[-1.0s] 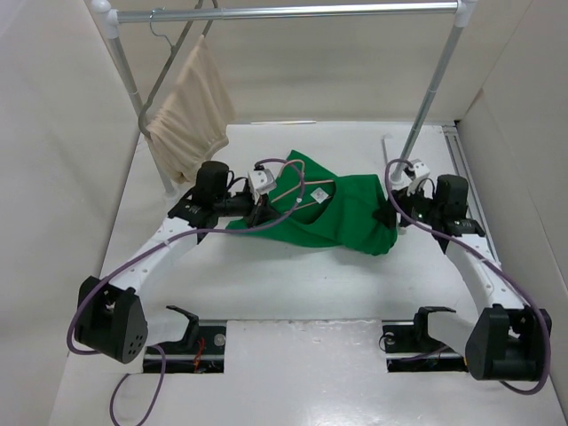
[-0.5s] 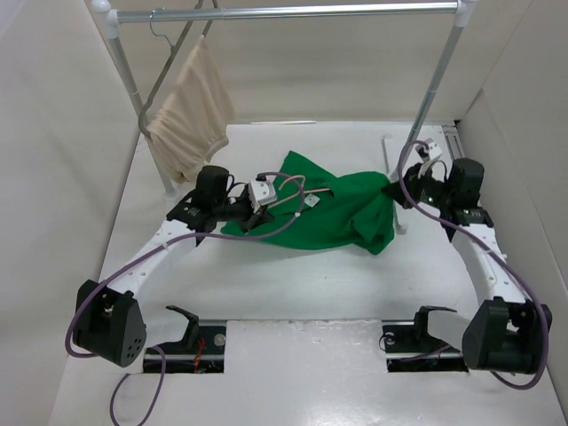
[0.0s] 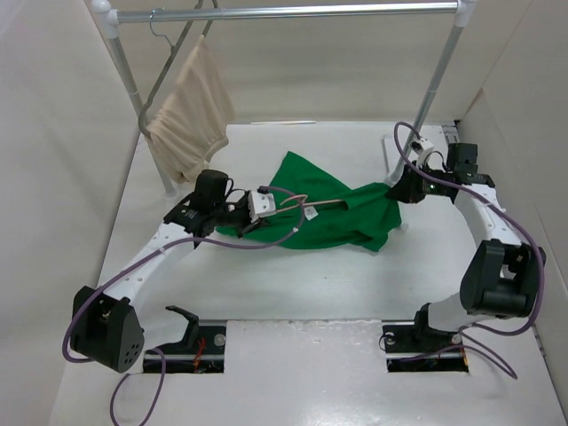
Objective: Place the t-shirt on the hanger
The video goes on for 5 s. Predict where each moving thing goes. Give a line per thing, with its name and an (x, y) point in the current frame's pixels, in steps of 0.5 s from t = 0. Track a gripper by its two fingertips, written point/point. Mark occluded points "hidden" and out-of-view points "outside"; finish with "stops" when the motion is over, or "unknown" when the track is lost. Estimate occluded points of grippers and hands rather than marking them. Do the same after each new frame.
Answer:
green t-shirt: (319, 210) (316, 211) (316, 212) (320, 210) (335, 200) (374, 151) (397, 123) (395, 131) stops
pink wire hanger: (303, 209) (300, 209) (300, 204) (311, 192) (338, 167) (400, 90) (428, 42) (421, 50) (417, 54) stops
robot's left gripper: (270, 220)/(270, 223) (273, 225)/(273, 227) (272, 222)/(273, 224) (262, 196)/(271, 216) (261, 190)/(277, 219) (263, 185)/(280, 213) (259, 182)/(278, 210) (259, 185)/(278, 212) (251, 206)/(272, 228) (235, 198)/(264, 208) (240, 207)/(267, 219)
robot's right gripper: (385, 194)/(388, 193) (365, 197)/(379, 173) (320, 213)/(320, 213) (330, 205)/(330, 205) (365, 185)/(365, 185) (421, 113)/(421, 113) (434, 85)/(434, 85) (414, 90)/(448, 80) (441, 153)/(488, 142) (438, 224)/(475, 232) (448, 234)/(485, 247)

